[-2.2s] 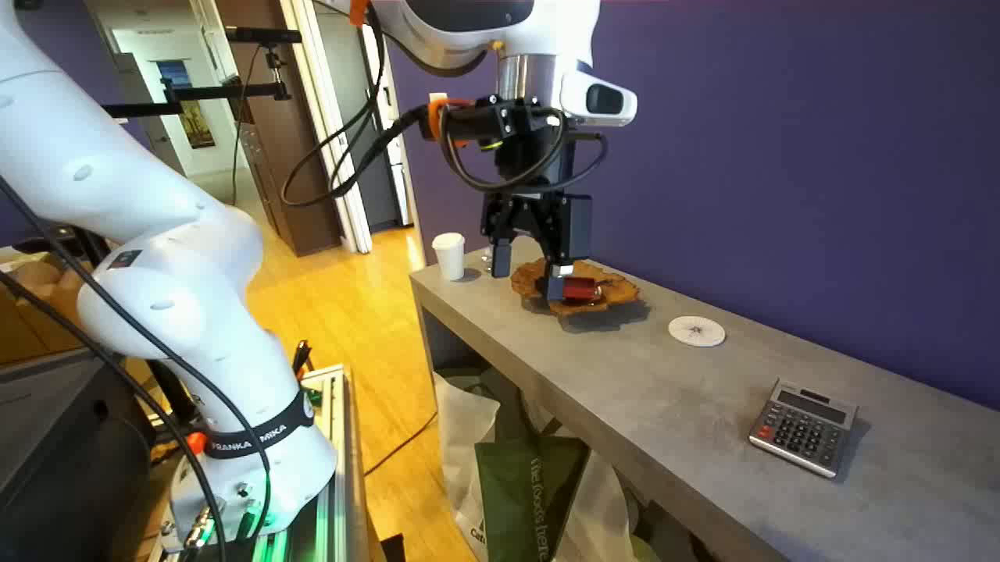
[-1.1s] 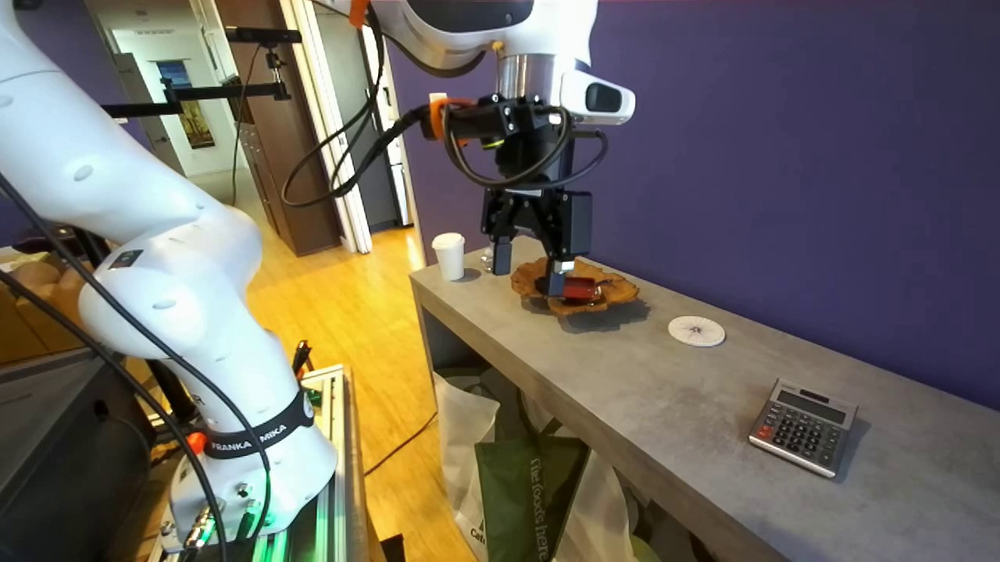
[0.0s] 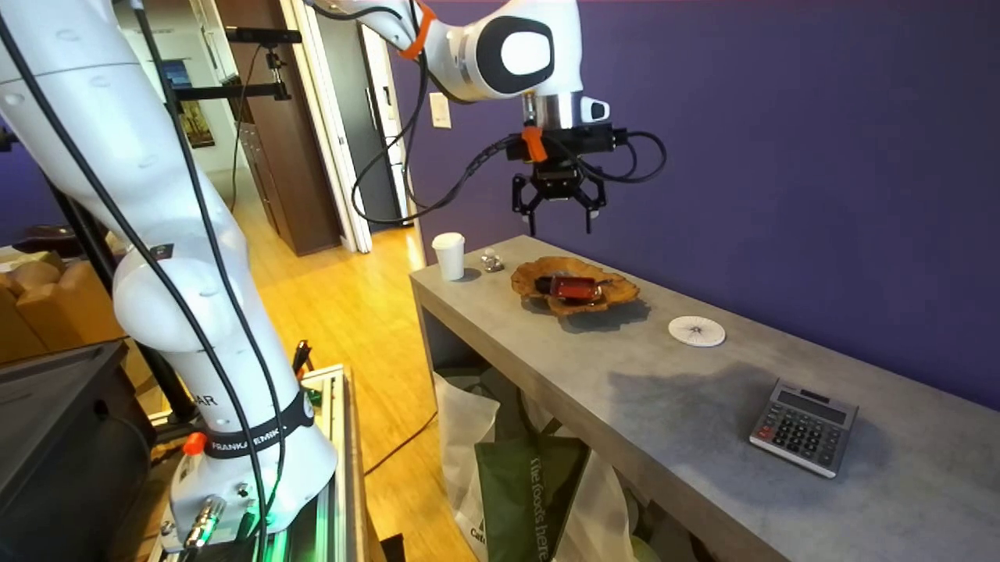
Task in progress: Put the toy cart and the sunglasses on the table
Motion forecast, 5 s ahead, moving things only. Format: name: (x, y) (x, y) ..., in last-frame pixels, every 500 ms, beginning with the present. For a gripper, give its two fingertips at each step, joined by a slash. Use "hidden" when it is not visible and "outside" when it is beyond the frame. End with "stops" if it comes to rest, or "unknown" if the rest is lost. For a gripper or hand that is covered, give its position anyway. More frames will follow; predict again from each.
red toy cart: (578, 290) (578, 290) (578, 290) (578, 290) (578, 290) (578, 290) (578, 290) (578, 291) (578, 291) (577, 288) (573, 271)
gripper: (589, 232)/(538, 235) (584, 252)/(537, 249) (582, 250)/(536, 247) (592, 253)/(549, 251) (606, 261)/(565, 260) (615, 273)/(575, 271) (612, 286)/(575, 283) (605, 287)/(584, 285) (601, 289)/(590, 288) (593, 286)/(591, 286) (591, 266)/(590, 266)

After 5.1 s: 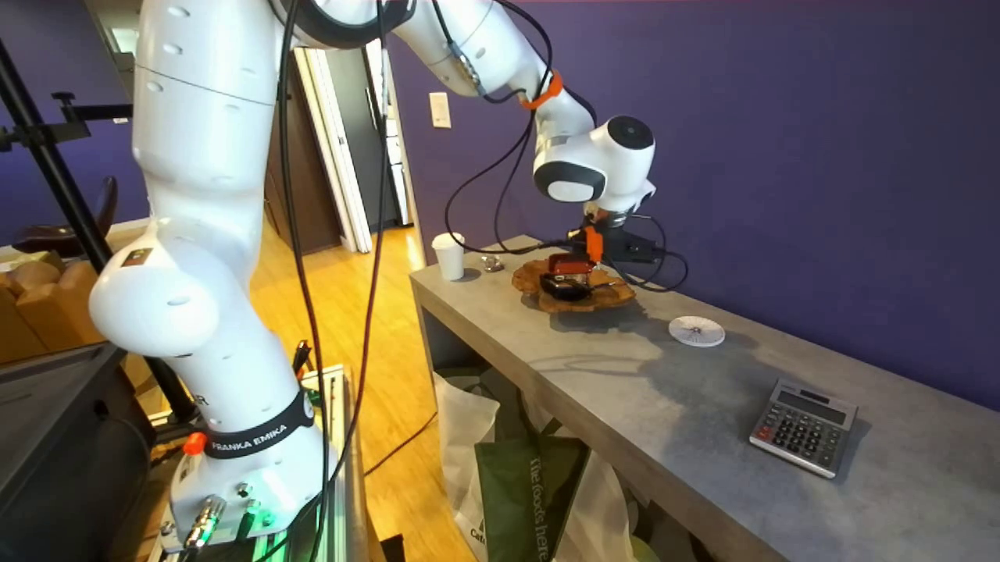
red toy cart: (572, 269) (572, 283) (572, 298) (578, 310) (589, 320) (598, 329) (605, 335) stops
gripper: (593, 263)/(591, 263) (605, 272)/(603, 272) (595, 296)/(593, 295) (603, 314)/(601, 314) (613, 331)/(611, 330) (620, 336)/(618, 335) (627, 341)/(625, 340) (641, 338)/(625, 327) (640, 281)/(600, 268) (576, 256)/(537, 253) (570, 257)/(531, 255)

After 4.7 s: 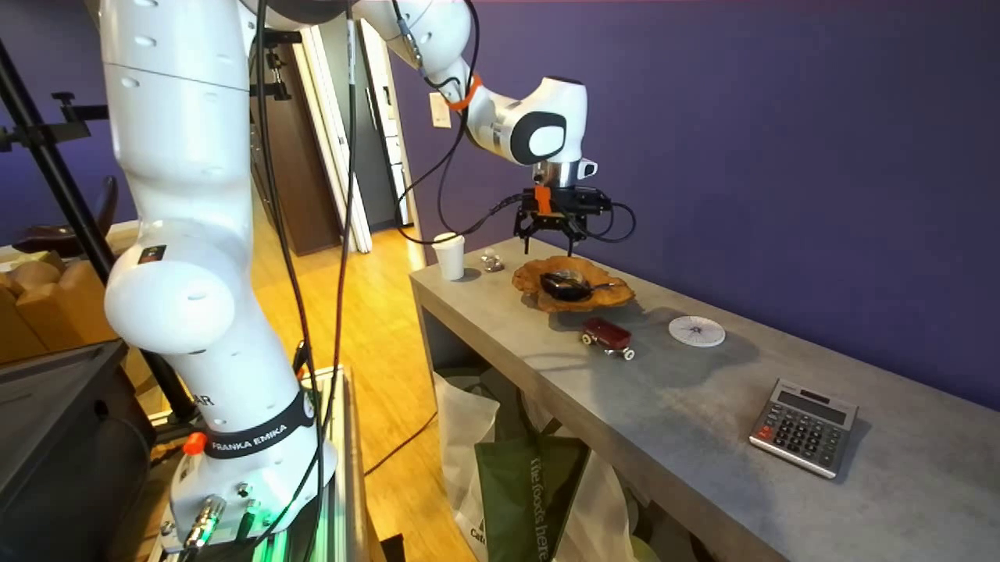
black computer mouse: (566, 287) (566, 287) (566, 287) (566, 287) (566, 287) (566, 287) (566, 287) (567, 287) (567, 289) (568, 287) (553, 267)
gripper: (569, 256)/(530, 253) (566, 261)/(527, 261) (574, 268)/(541, 275) (572, 262)/(544, 273) (567, 269)/(550, 278) (566, 271)/(554, 279) (566, 275)/(558, 281) (566, 279)/(559, 284) (568, 276)/(558, 284) (564, 281)/(562, 283) (556, 263)/(555, 264)

